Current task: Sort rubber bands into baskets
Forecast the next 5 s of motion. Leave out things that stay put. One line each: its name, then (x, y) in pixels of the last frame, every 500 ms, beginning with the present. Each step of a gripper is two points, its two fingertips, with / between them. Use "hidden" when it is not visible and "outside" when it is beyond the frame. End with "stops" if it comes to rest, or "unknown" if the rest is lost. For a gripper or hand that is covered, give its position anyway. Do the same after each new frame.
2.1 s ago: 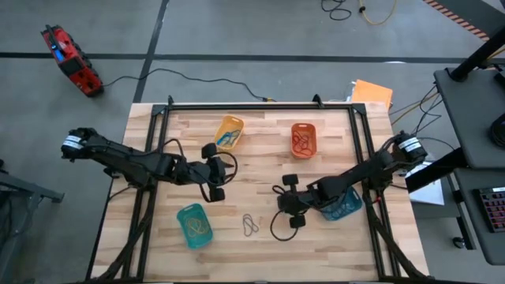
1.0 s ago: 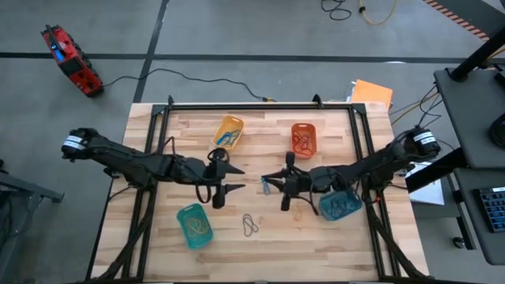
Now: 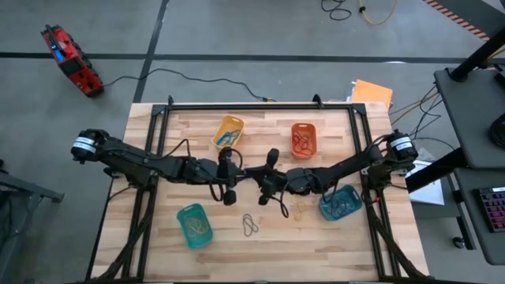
blue rubber band: (247, 173) (248, 170) (241, 158) (235, 141) hidden hidden hidden hidden (227, 138) stops
robot's left gripper: (251, 176)/(251, 177) (250, 175)/(250, 175) (247, 164)/(247, 164) (240, 147)/(240, 147) (229, 132)/(229, 132) (230, 134)/(230, 134) (229, 131)/(232, 135) (229, 127)/(232, 133) (230, 135)/(233, 142) (237, 160)/(239, 169) (237, 173)/(238, 182)
robot's right gripper: (245, 169)/(245, 169) (249, 169)/(249, 166) (253, 172)/(256, 160) (261, 172)/(265, 157) (261, 173)/(266, 157) (261, 172)/(266, 156) (261, 173)/(266, 156) (262, 174)/(267, 157) (266, 175)/(271, 159) (278, 192)/(282, 179) (273, 205)/(274, 194)

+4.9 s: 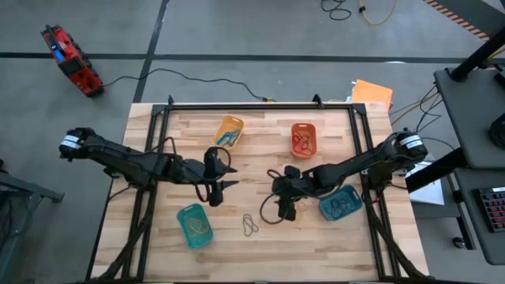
robot's right gripper: (276, 202)/(278, 191) (263, 215)/(263, 204) (258, 226)/(258, 213) (248, 227)/(248, 215) (247, 224)/(247, 219) (248, 219)/(248, 219) (261, 213)/(261, 213) (303, 200)/(303, 200) (331, 195)/(331, 194) (342, 198)/(342, 197) (341, 197)/(341, 197)

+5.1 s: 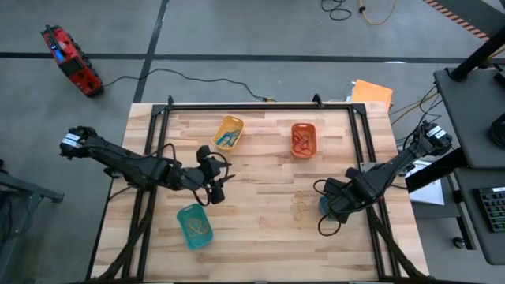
yellow rubber band: (298, 206) (298, 206) (298, 206) (298, 206) hidden hidden hidden hidden (267, 203) (258, 202) (256, 200)
robot's left gripper: (232, 165)/(235, 174) (232, 165)/(235, 174) (232, 165)/(235, 174) (233, 166)/(236, 175) (235, 167)/(238, 176) (235, 167)/(238, 176) (235, 167)/(238, 176) (237, 169)/(240, 178) (251, 184)/(251, 194) (253, 197)/(252, 207) (254, 191)/(254, 201)
robot's right gripper: (340, 198)/(340, 197) (338, 200)/(340, 195) (314, 195)/(317, 187) (299, 197)/(302, 190) (291, 205)/(295, 196) (291, 205)/(295, 196) (294, 202)/(294, 201) (285, 199)/(285, 199) (265, 204)/(265, 204) (257, 201)/(257, 201) (256, 198)/(256, 198)

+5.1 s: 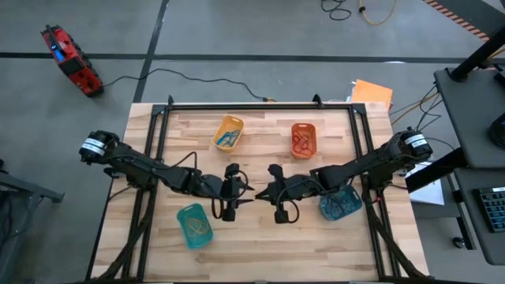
yellow rubber band: (256, 200) (255, 196) (249, 201) (232, 209) (217, 217) (208, 223) (199, 230) (198, 227) (198, 227) (197, 226) hidden
robot's left gripper: (254, 191)/(254, 200) (253, 197)/(253, 197) (250, 199)/(250, 199) (231, 207)/(231, 207) (202, 220)/(202, 220) (187, 222)/(187, 222) (199, 235)/(199, 235) (198, 218)/(198, 218) (194, 218)/(194, 218) (193, 211)/(193, 218) (230, 211)/(227, 221)
robot's right gripper: (256, 197)/(256, 197) (255, 194)/(255, 194) (256, 198)/(256, 189) stops

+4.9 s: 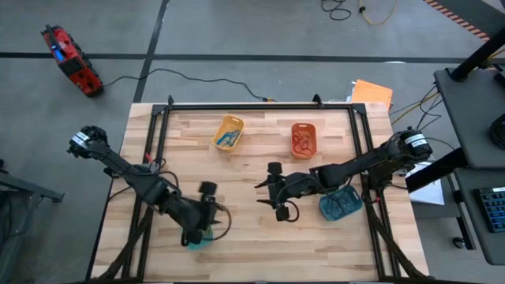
robot's left gripper: (220, 211)/(218, 220) (223, 178)/(222, 184) (196, 162)/(195, 168) (197, 160)/(198, 166) (197, 151)/(199, 157) (198, 152)/(200, 158) stops
robot's right gripper: (257, 199)/(256, 188) (268, 187)/(266, 175) (296, 168)/(295, 157) (318, 171)/(317, 160) (325, 163)/(325, 152) (332, 168)/(331, 156) (331, 178)/(328, 166) (326, 180)/(323, 169) stops

